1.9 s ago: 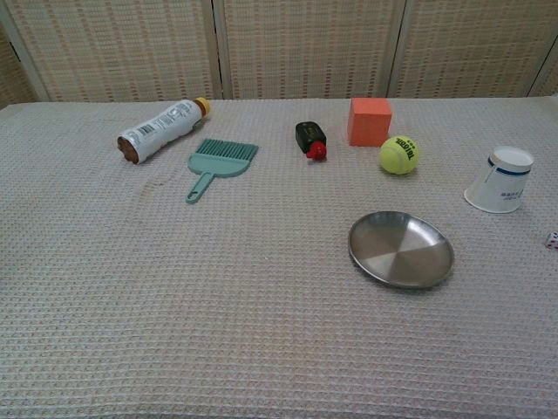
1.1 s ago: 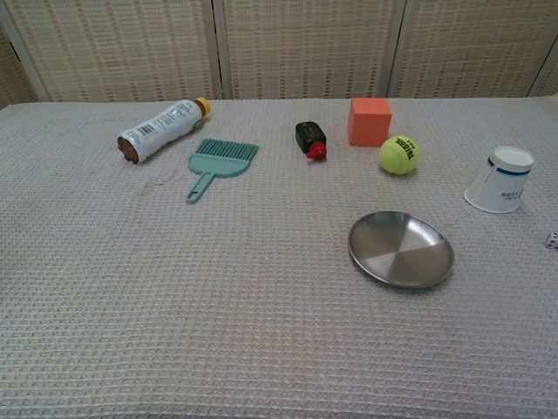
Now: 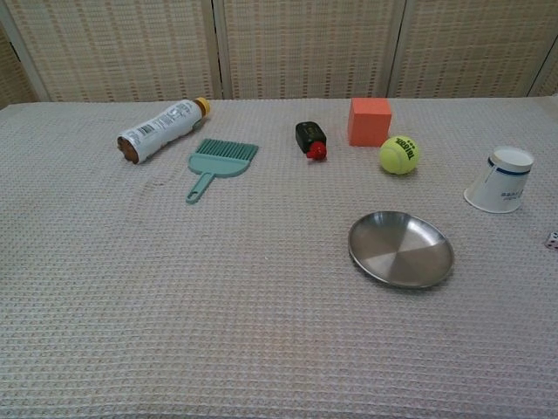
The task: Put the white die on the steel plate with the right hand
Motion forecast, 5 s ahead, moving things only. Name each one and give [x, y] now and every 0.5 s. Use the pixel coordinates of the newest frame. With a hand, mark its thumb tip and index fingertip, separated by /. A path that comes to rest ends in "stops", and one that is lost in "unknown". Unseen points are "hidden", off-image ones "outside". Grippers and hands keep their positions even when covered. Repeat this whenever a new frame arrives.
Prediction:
white die: [553, 241] [553, 241] [553, 241] [553, 241] [553, 241] [550, 239] [503, 233] [431, 241] [421, 255] stops
right robot hand: outside outside [556, 248]/[556, 224] [556, 248]/[551, 226] [556, 249]/[546, 229] [554, 247]/[541, 230] [508, 243]/[495, 224] [442, 244]/[425, 219] [452, 228]/[418, 172] [481, 195]/[450, 142] [490, 181]/[463, 145]

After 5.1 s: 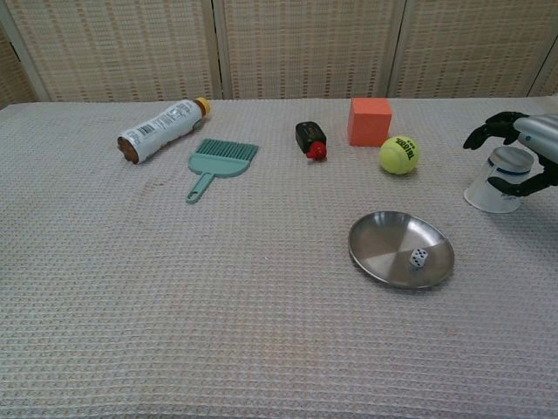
white paper cup: [500, 181] [497, 180] [491, 178] [429, 205] [411, 223] [405, 228] [405, 220] [408, 229] [409, 236] [429, 219] [432, 218]
round steel plate: [401, 250] [401, 250] [401, 250] [401, 250] [401, 250] [401, 250] [401, 245] [401, 247] [401, 247] [414, 238] [416, 237]
right robot hand: [490, 180]/[465, 147] [489, 179]/[472, 158] [481, 173]/[473, 159] [426, 193]/[418, 181] [408, 210]/[400, 199] [390, 223]/[380, 215] [385, 216]/[378, 211] [388, 228]/[382, 224] [389, 232]/[383, 229] [408, 216]/[404, 213] [410, 216]/[406, 212]

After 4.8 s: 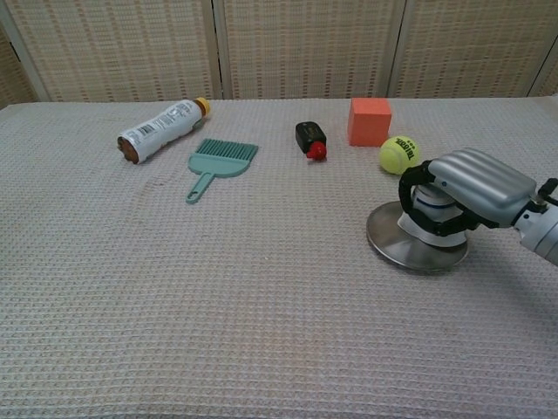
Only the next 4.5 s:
white paper cup: [433, 216] [429, 222] [430, 221] [430, 225] [435, 222] [460, 198] [522, 190] [544, 201] [537, 207] [537, 207]
right robot hand: [412, 213]/[407, 209] [408, 220]/[403, 216] [409, 219]/[404, 215] [404, 223]/[399, 218] [407, 220]/[402, 216] [431, 196]/[427, 191] [494, 187]/[490, 182] [530, 207]/[514, 180] [544, 185]/[526, 138] [556, 153]/[544, 99]

